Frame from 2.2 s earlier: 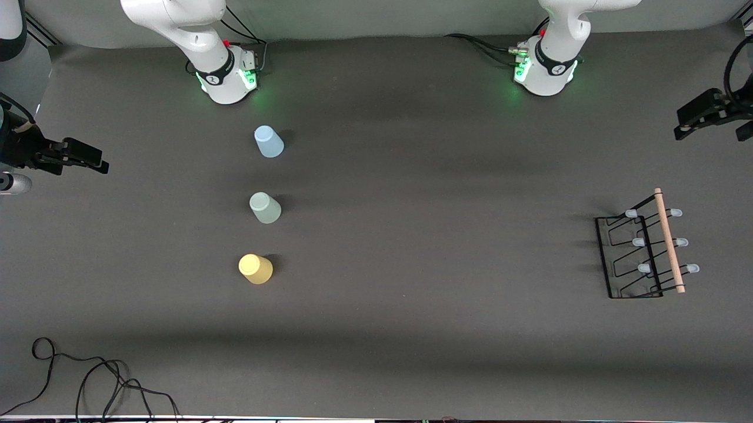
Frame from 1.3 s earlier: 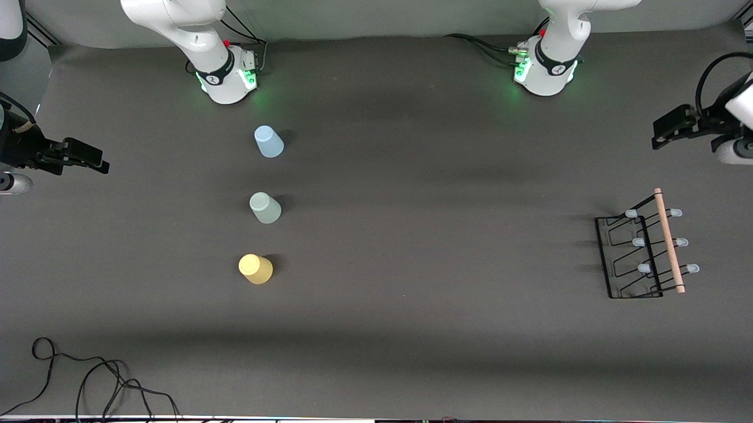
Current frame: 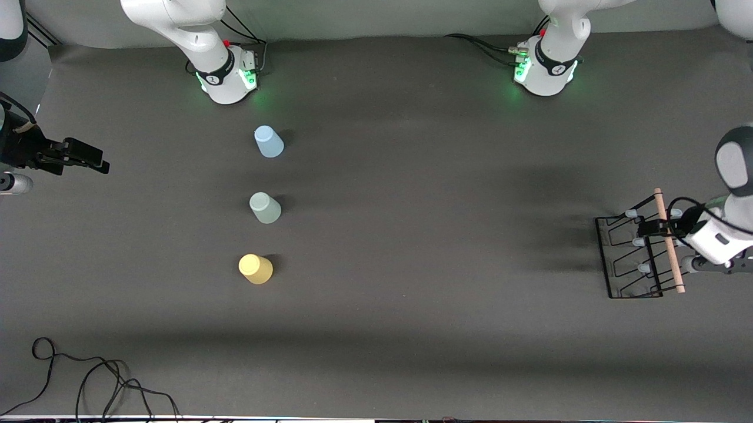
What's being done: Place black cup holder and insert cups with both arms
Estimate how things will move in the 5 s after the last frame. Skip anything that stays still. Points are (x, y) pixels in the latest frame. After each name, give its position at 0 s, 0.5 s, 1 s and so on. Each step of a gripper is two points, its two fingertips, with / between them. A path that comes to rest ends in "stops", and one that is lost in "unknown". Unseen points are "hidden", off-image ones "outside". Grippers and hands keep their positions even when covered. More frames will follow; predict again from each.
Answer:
black wire cup holder with wooden handle: (644, 247) (643, 247) (643, 244) (620, 235) (550, 217) (480, 200) (423, 196) (395, 194) (385, 192) (376, 191) (374, 190)
robot's left gripper: (641, 232)/(679, 233) (654, 236)/(677, 238) (659, 238)/(665, 239) (656, 225)/(663, 225) (573, 220)/(580, 220) (485, 187)/(492, 187) (417, 179)/(423, 178) (375, 172)/(381, 172) (368, 173)/(375, 173) (362, 174)/(395, 174) (465, 177)/(507, 176)
robot's right gripper: (64, 171)/(107, 170) (64, 171)/(107, 170) (64, 171)/(107, 170) (64, 171)/(107, 170) (64, 171)/(107, 170) (64, 171)/(107, 170) (64, 171)/(107, 170) (99, 167)/(140, 171) (178, 183)/(214, 191) (219, 199)/(250, 206) (238, 205)/(266, 210)

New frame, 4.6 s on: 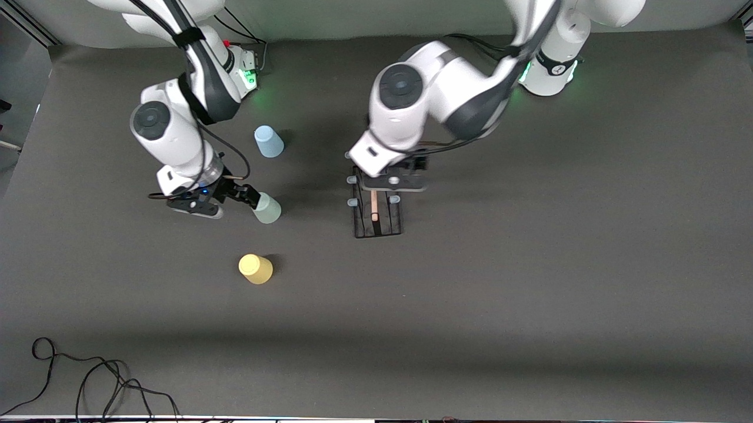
pale green cup: (266, 208) (267, 208) (268, 208) (263, 204) (267, 188) (320, 160) (342, 156) (351, 159) stops
robot's left gripper: (374, 171)/(409, 171) (485, 180)/(528, 179) (568, 182)/(611, 184) (617, 177)/(661, 179) (629, 171)/(678, 173) (630, 169)/(681, 172) (623, 162)/(673, 166) stops
robot's right gripper: (224, 201)/(255, 206) (243, 205)/(270, 210) (256, 204)/(282, 209) (257, 204)/(277, 208) (260, 179)/(280, 186) (315, 148)/(335, 156) (336, 147)/(356, 156) (337, 149)/(362, 162) (326, 150)/(354, 163) (261, 191)/(295, 200) (224, 229)/(256, 236)

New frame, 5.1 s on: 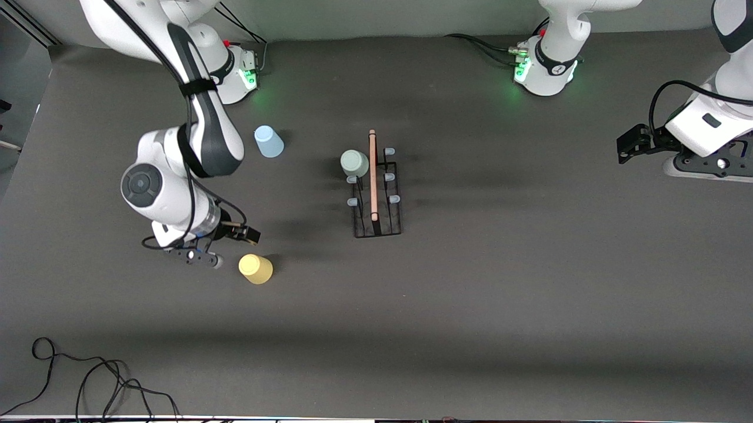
yellow cup: (255, 269) (255, 269) (255, 269) (255, 269) (255, 269) (260, 264) (296, 232) (340, 203) (352, 201) (355, 206) (357, 207)
robot's right gripper: (222, 235)/(254, 242) (233, 259)/(263, 265) (230, 268)/(260, 274) (236, 267)/(264, 273) (238, 266)/(265, 272) (245, 262)/(265, 266) (280, 229)/(300, 237) (333, 193)/(354, 203) (337, 191)/(358, 201) (332, 191)/(357, 204) (267, 188)/(298, 201)

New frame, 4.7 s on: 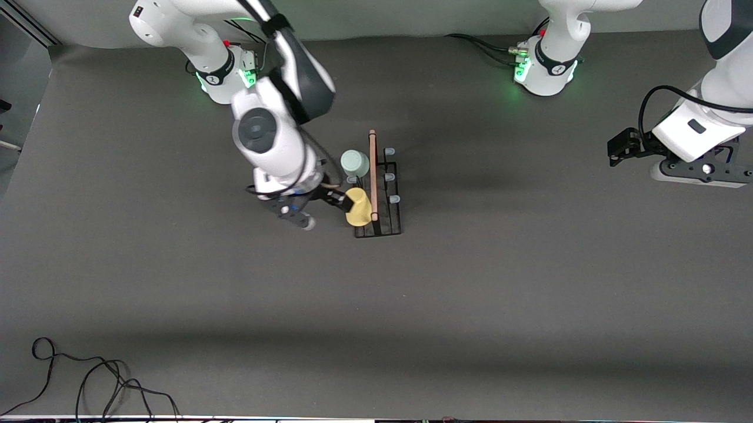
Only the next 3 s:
robot's left gripper: (613, 162)/(662, 167) (614, 163)/(663, 168) (629, 170)/(679, 173) (633, 166)/(684, 169) stops
robot's right gripper: (317, 194)/(345, 208) (197, 174)/(231, 183) (101, 167)/(141, 170) (90, 170)/(131, 172) (90, 170)/(131, 172) (84, 170)/(127, 170) (72, 173)/(116, 174)

